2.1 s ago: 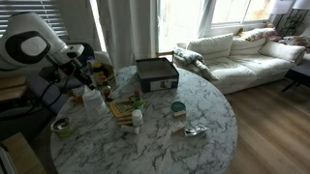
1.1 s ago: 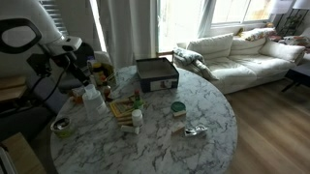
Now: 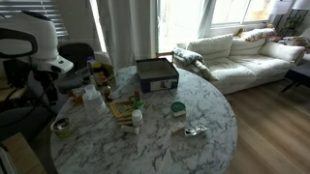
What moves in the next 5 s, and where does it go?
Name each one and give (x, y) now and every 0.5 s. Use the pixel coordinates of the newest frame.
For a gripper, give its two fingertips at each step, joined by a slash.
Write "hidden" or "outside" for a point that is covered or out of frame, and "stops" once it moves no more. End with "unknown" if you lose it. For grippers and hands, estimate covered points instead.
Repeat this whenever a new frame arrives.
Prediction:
gripper: (53, 105)/(47, 93) (55, 109)/(51, 97) (60, 118)/(59, 110) (64, 123)/(64, 115) (63, 125)/(63, 120) (63, 127)/(63, 121) (64, 126)/(64, 123) (65, 124)/(65, 124) (65, 123)/(65, 122) (64, 126)/(63, 119) (63, 125)/(62, 122)

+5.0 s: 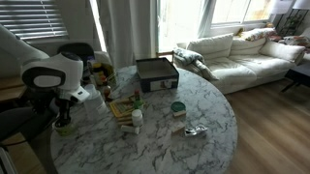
small brown piece: hidden hidden hidden hidden hidden hidden (57, 114) (66, 99) (80, 86) (88, 86) (92, 85)
gripper: (63, 125)/(62, 122) (64, 127)/(63, 120) (64, 124)/(64, 123) (65, 126)/(65, 122) (65, 125)/(65, 124) (65, 124)/(65, 123) (55, 116)/(55, 115) (66, 100)/(66, 99) (82, 87)/(81, 86) (91, 86)/(90, 85) (93, 86)/(92, 85)

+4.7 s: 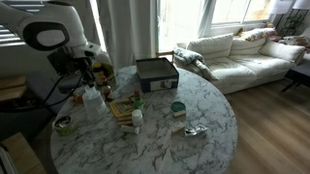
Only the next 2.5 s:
gripper: (92, 87)/(91, 86) (92, 86)/(92, 85) (91, 86)/(91, 85) (92, 87)/(89, 84) (93, 81)/(85, 74) (80, 70)/(67, 63)

